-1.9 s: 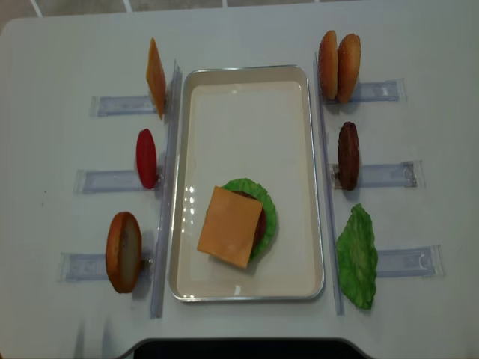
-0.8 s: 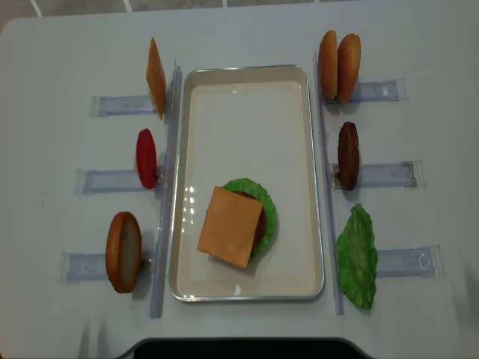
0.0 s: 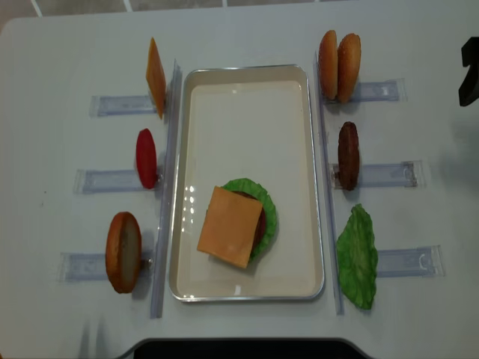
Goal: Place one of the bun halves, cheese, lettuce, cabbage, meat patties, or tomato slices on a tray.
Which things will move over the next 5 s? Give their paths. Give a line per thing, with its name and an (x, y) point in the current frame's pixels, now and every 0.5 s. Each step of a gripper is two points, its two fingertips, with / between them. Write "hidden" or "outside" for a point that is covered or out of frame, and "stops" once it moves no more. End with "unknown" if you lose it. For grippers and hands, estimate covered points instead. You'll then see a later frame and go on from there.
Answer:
black robot gripper: (464, 66)/(462, 105) (417, 39)/(441, 59) (374, 22)/(416, 26) (342, 34)/(383, 39) (310, 46)/(349, 51) (303, 53)/(341, 57) (305, 53)/(342, 56) (306, 51)/(343, 55) (308, 55)/(346, 58) (306, 66)/(341, 67) (320, 67)/(338, 67)

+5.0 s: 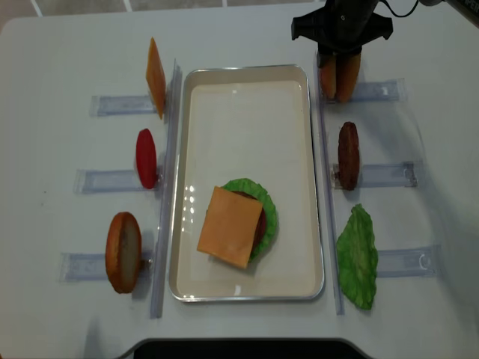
sesame top bun half: (329, 65) (331, 49) (328, 37) (305, 82) (266, 157) (239, 203) (226, 203) (220, 203) (221, 211) stops
black robot gripper: (320, 67)/(338, 67) (322, 49)/(341, 48) (320, 34)/(339, 34) (299, 79)/(318, 81) (264, 158)/(280, 160) (238, 203)/(252, 205) (226, 202)/(241, 205) (221, 201)/(235, 205) (221, 208)/(235, 212) stops

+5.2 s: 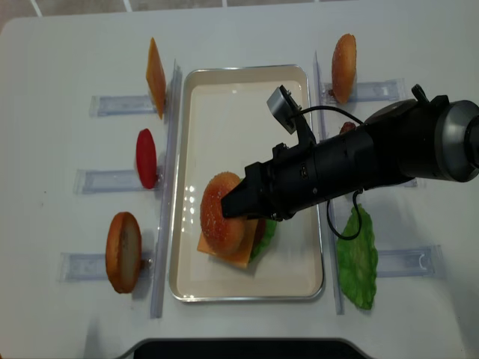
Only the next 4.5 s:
sesame top bun half: (224, 213) (227, 215) (234, 215) stops
black robot gripper: (224, 210)/(237, 214) (224, 211)/(241, 217) (241, 194)/(262, 205) (281, 157)/(297, 167) (361, 129)/(374, 138) (461, 155)/(467, 167) (468, 212)/(474, 222) outside outside outside

